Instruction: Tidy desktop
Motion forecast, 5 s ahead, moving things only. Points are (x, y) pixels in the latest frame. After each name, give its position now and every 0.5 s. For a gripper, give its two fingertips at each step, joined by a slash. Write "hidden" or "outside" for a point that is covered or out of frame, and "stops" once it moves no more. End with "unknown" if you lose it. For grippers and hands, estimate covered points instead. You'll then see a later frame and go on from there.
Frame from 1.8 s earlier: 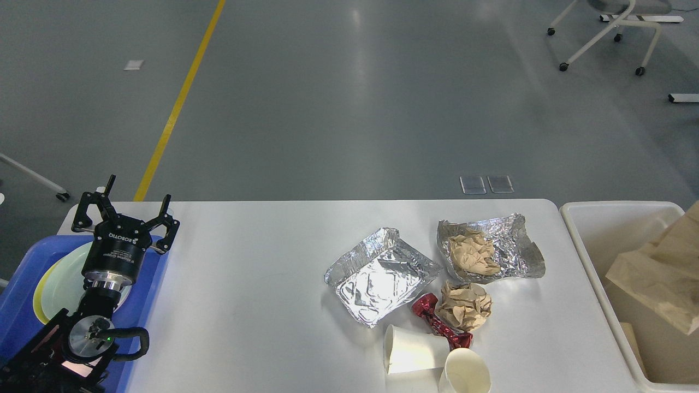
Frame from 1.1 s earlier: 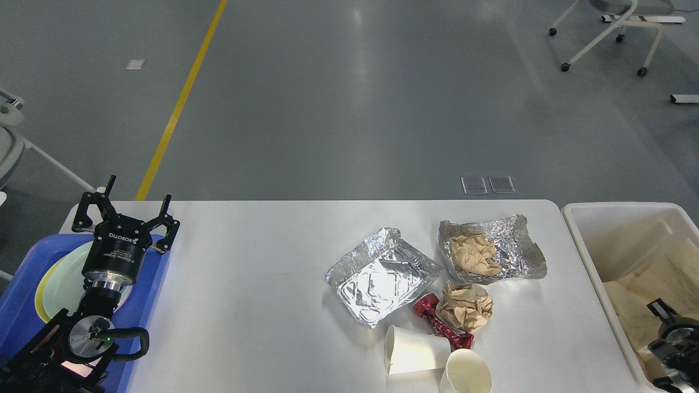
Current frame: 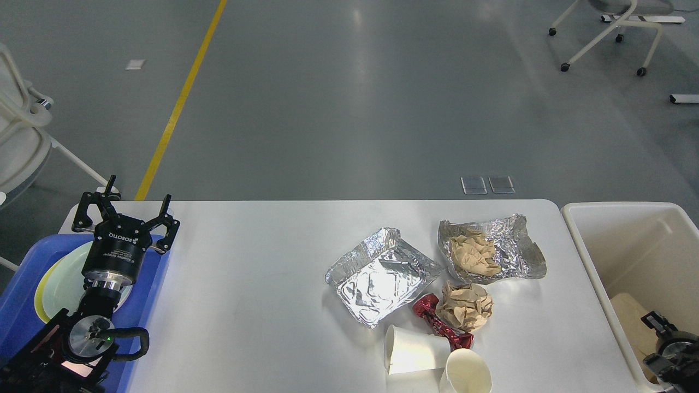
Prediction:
crumpled brown paper ball: (474, 254) (474, 254) (474, 254) (474, 254) (474, 254) (474, 254) (474, 254) (474, 255) (475, 258) (478, 261) (484, 271)
robot's right gripper: (661, 315)/(698, 353) (658, 282)/outside (600, 216)/(652, 226) (547, 183)/(610, 189) (495, 211)/(562, 212) (485, 203)/(546, 206) (460, 210)/(506, 217) (450, 229)/(490, 240) (448, 242)/(486, 253) (462, 252)/(485, 258) (477, 264)/(477, 264)

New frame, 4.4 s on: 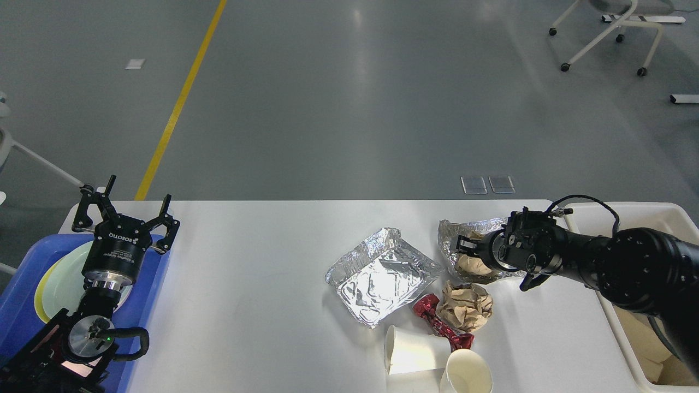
crumpled brown paper ball: (477, 260) (483, 270) (490, 274) (518, 237) (538, 240) (601, 256) (685, 289) (682, 358) hidden hidden hidden
crumpled foil sheet: (491, 249) (496, 253) (500, 257) stops
robot's right gripper: (459, 248)/(487, 256) (475, 262)/(475, 262) (483, 268)/(483, 268) (503, 232)/(503, 232) (524, 230)/(524, 230) (556, 241)/(556, 241) (679, 278)/(679, 278) (682, 317)/(682, 317) (659, 338)/(664, 342) (649, 317)/(690, 353) (654, 277)/outside

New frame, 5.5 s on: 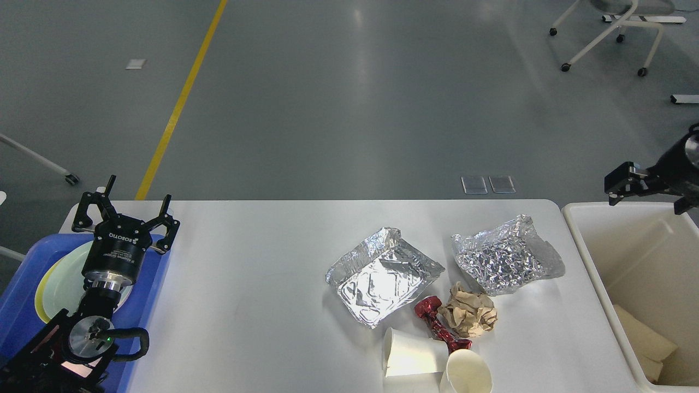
robot's right gripper: (623, 209)/(681, 220) (523, 190)/(592, 194) (506, 207)/(577, 210) (512, 222)/(581, 226) (463, 234)/(516, 231) (441, 255)/(480, 241) (446, 265)/(481, 249) (445, 271)/(479, 255) (452, 274)/(482, 261) (462, 276)/(466, 275) (465, 273)/(465, 273)

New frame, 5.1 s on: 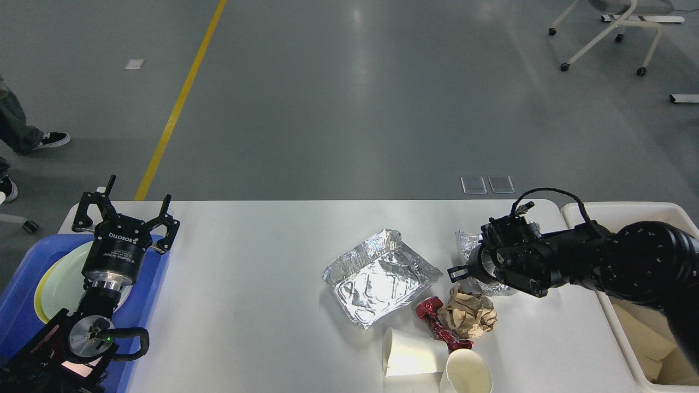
crumpled foil sheet: (508, 258) (528, 223) (605, 227) (635, 250) (693, 262) (682, 290) (672, 312) (665, 332) (639, 306) (617, 297) (617, 297)
robot's right gripper: (465, 272)/(465, 272) (479, 234)/(479, 234) (523, 210)/(523, 210) (556, 226)/(556, 226) (654, 238)/(654, 238) (652, 260)/(652, 260) (640, 273)/(640, 273) (646, 260)/(684, 293) (645, 252)/(685, 284) (593, 212)/(639, 227) (523, 187)/(577, 186)

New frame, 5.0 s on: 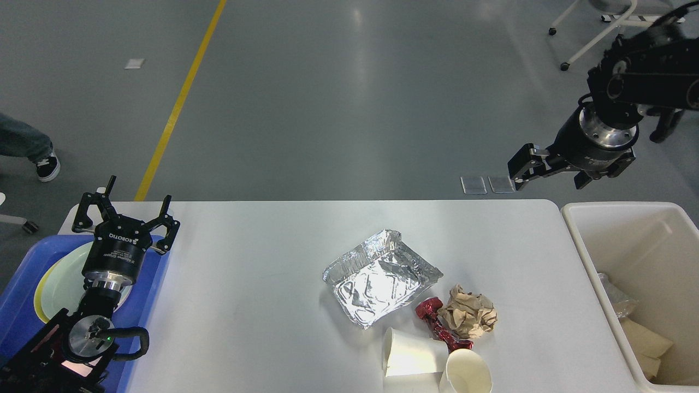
aluminium foil tray: (380, 278) (380, 278) (380, 278) (380, 278) (380, 278) (380, 278) (380, 278) (380, 278) (376, 269) (400, 242) (425, 216)
robot's right gripper: (522, 187)/(576, 185) (488, 214)/(550, 206) (485, 211)/(547, 201) (446, 201)/(496, 191) (409, 236)/(446, 221) (400, 261)/(434, 244) (399, 268)/(432, 252) (406, 263)/(424, 254) (418, 263)/(418, 263) (416, 259)/(416, 259) (451, 221)/(451, 221)

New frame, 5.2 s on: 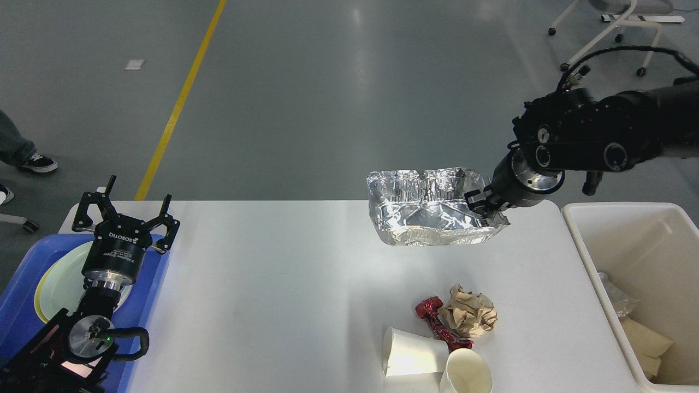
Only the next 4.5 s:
aluminium foil tray: (433, 207) (504, 214) (557, 200) (669, 229) (664, 272) (662, 287) (653, 316) (644, 334) stops
robot's right gripper: (478, 213)/(478, 213) (544, 231)/(544, 231) (600, 226)/(600, 226) outside outside (694, 338)/(694, 338) outside (689, 282)/outside (614, 186)/(669, 194) (542, 158)/(607, 152)

